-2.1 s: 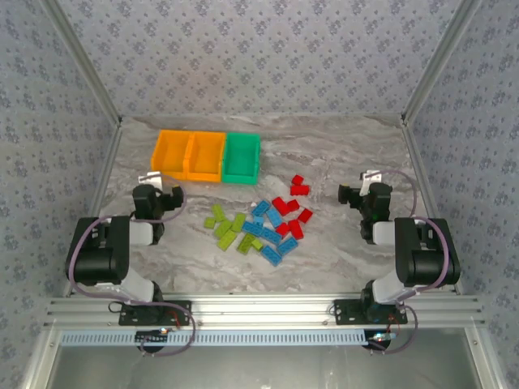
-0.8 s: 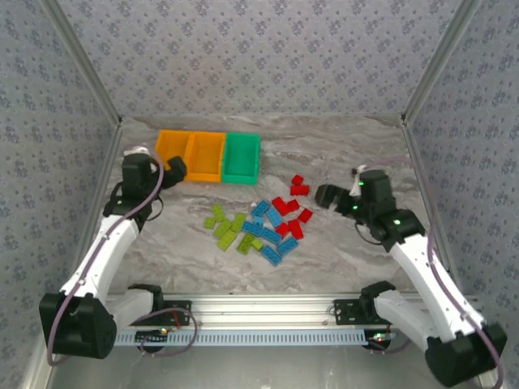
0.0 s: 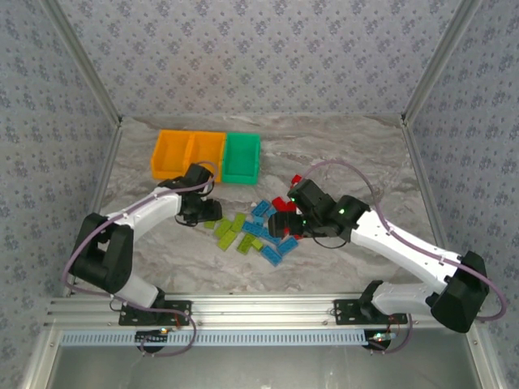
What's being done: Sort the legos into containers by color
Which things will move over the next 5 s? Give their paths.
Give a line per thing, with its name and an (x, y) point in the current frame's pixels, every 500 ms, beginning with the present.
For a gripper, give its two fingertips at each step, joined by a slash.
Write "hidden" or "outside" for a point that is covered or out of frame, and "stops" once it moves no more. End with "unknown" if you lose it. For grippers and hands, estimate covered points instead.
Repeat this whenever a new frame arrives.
small green lego: (209, 222) (209, 222) hidden hidden (174, 153) hidden (174, 153) stops
robot's left gripper: (201, 219)/(217, 216) (202, 223)/(215, 222) (201, 219)/(209, 218) (165, 151)/(172, 148) (165, 149)/(176, 143) (195, 175)/(211, 175) (203, 224)/(227, 242) (200, 220)/(224, 240) (176, 208)/(205, 220) (175, 209)/(205, 219) (183, 212)/(212, 222)
robot's right gripper: (274, 228)/(304, 228) (272, 229)/(301, 228) (270, 227)/(300, 226) (269, 227)/(300, 226) (275, 224)/(306, 224) (306, 198)/(336, 206) (284, 187)/(311, 190) (291, 189)/(306, 189) (241, 151)/(258, 147) (240, 154)/(260, 148) (250, 160)/(275, 152)

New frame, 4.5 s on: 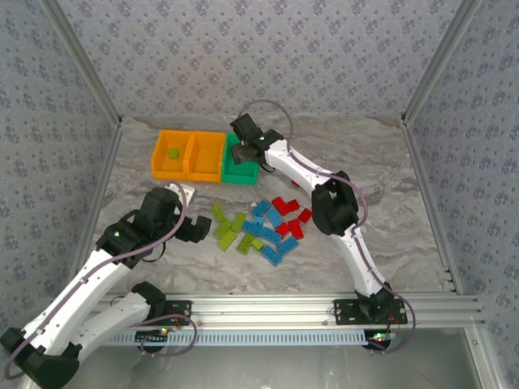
medium blue lego: (260, 208) hidden hidden (260, 208) (257, 209) (252, 211) hidden hidden hidden hidden (208, 157)
robot's left gripper: (175, 209)/(205, 219) (183, 212)/(211, 222) (236, 205)/(259, 214) (252, 201)/(268, 206) (256, 203)/(265, 206) (240, 181)/(246, 182) (203, 148)/(211, 148) (208, 142)/(222, 144) (229, 210)/(245, 242) (221, 223)/(233, 257) (209, 213)/(227, 245)
robot's right gripper: (240, 154)/(260, 148) (249, 159)/(274, 152) (302, 215)/(333, 214) (304, 223)/(335, 223) (304, 222)/(335, 223) (284, 226)/(314, 223) (284, 226)/(314, 223) (298, 203)/(328, 209) (293, 174)/(316, 182) (292, 176)/(304, 180) (294, 161)/(302, 163)

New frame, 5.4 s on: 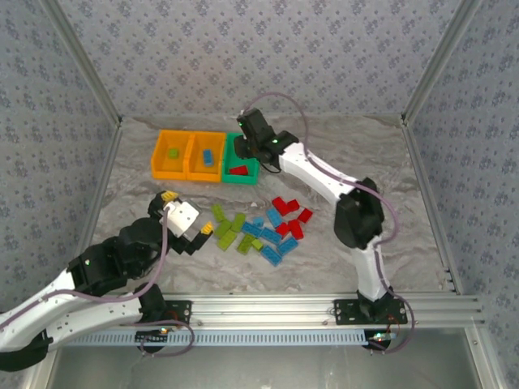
medium green lego: (218, 212) (218, 212) (218, 212) (218, 212) (218, 213) (209, 216) hidden (177, 156) (175, 158) stops
robot's left gripper: (180, 197)/(209, 221) (174, 193)/(206, 212) (180, 202)/(209, 196) (202, 220)/(226, 209) (205, 218)/(222, 211) (203, 217)/(211, 215) (165, 153)/(173, 149) (166, 145)/(179, 138) (185, 162)/(201, 157) (190, 211)/(210, 223) (195, 216)/(218, 234)
robot's right gripper: (241, 145)/(249, 144) (233, 147)/(247, 145) (252, 165)/(280, 154) (276, 205)/(306, 196) (276, 204)/(307, 195) (277, 203)/(308, 195) (253, 213)/(281, 199) (260, 214)/(289, 200) (253, 214)/(283, 201) (250, 221)/(272, 217) (256, 220)/(266, 218)

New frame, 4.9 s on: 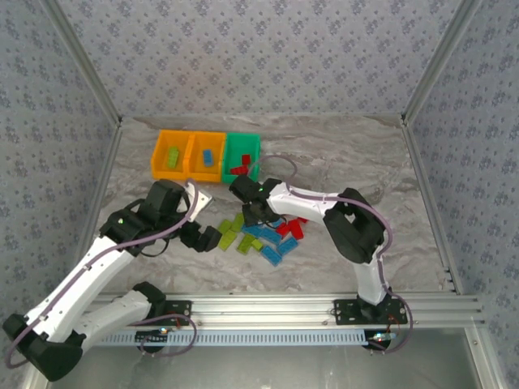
small blue lego: (258, 221) hidden hidden hidden (204, 166) stops
medium green lego: (222, 229) (222, 229) (222, 229) (222, 229) (222, 229) (222, 229) (217, 228) (209, 229) (197, 208) (183, 171) (175, 150)
robot's left gripper: (194, 217)/(218, 234) (185, 209)/(212, 224) (161, 204)/(192, 210) (160, 203)/(191, 209) (174, 204)/(204, 203) (208, 217)/(229, 217) (213, 221)/(229, 221) (194, 229)/(213, 227) (200, 229)/(207, 228) (176, 162)/(183, 159) (163, 145)/(176, 139)
robot's right gripper: (253, 219)/(267, 217) (250, 204)/(259, 202) (210, 143)/(218, 141) (200, 150)/(214, 144) (229, 167)/(249, 156) (271, 211)/(297, 202) (269, 212)/(295, 203) (263, 213)/(290, 203) (258, 215)/(285, 204) (249, 218)/(274, 206) (254, 217)/(280, 205)

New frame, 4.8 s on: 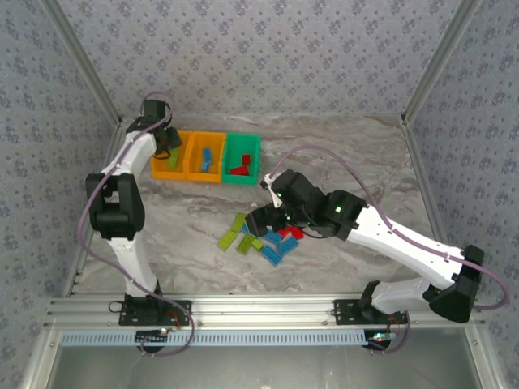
medium green lego: (174, 148) (177, 152) (180, 155) stops
medium red lego: hidden hidden (305, 216) (306, 215) (311, 214) hidden (233, 161) stops
robot's left gripper: (164, 146)/(175, 141) (183, 158)/(197, 155) (220, 203)/(238, 229) (222, 222)/(234, 254) (219, 219)/(231, 252) (197, 198)/(218, 225) (197, 198)/(219, 224) (196, 198)/(224, 214) (209, 237)/(232, 245) (219, 240)/(228, 243) (205, 197)/(212, 197)
robot's right gripper: (251, 220)/(277, 208) (273, 201)/(303, 196) (304, 204)/(330, 211) (299, 211)/(315, 215) (301, 204)/(309, 206) (239, 151)/(247, 149) (233, 144)/(246, 142) (251, 182)/(272, 170) (270, 219)/(296, 207) (268, 220)/(294, 208) (265, 218)/(290, 206)

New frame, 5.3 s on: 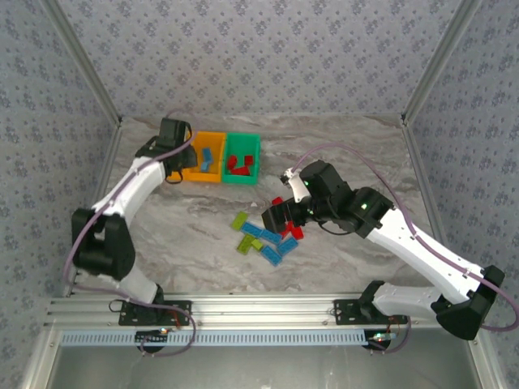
small red lego: hidden (293, 205) hidden hidden hidden (302, 204) hidden (242, 159) stops
robot's left gripper: (181, 158)/(189, 157) (164, 145)/(178, 142) (206, 148)/(223, 152) (232, 218)/(240, 252) (227, 218)/(234, 252) (224, 214)/(233, 248) (188, 180)/(217, 204) (180, 175)/(211, 190) (211, 187)/(241, 190) (259, 209)/(285, 212) (262, 219)/(281, 222)
robot's right gripper: (265, 218)/(291, 206) (273, 220)/(300, 210) (293, 205)/(324, 206) (291, 204)/(316, 206) (294, 203)/(308, 205) (300, 202)/(306, 204) (249, 153)/(256, 152) (233, 154)/(245, 151) (272, 175)/(296, 168) (308, 212)/(338, 207) (309, 212)/(339, 207)

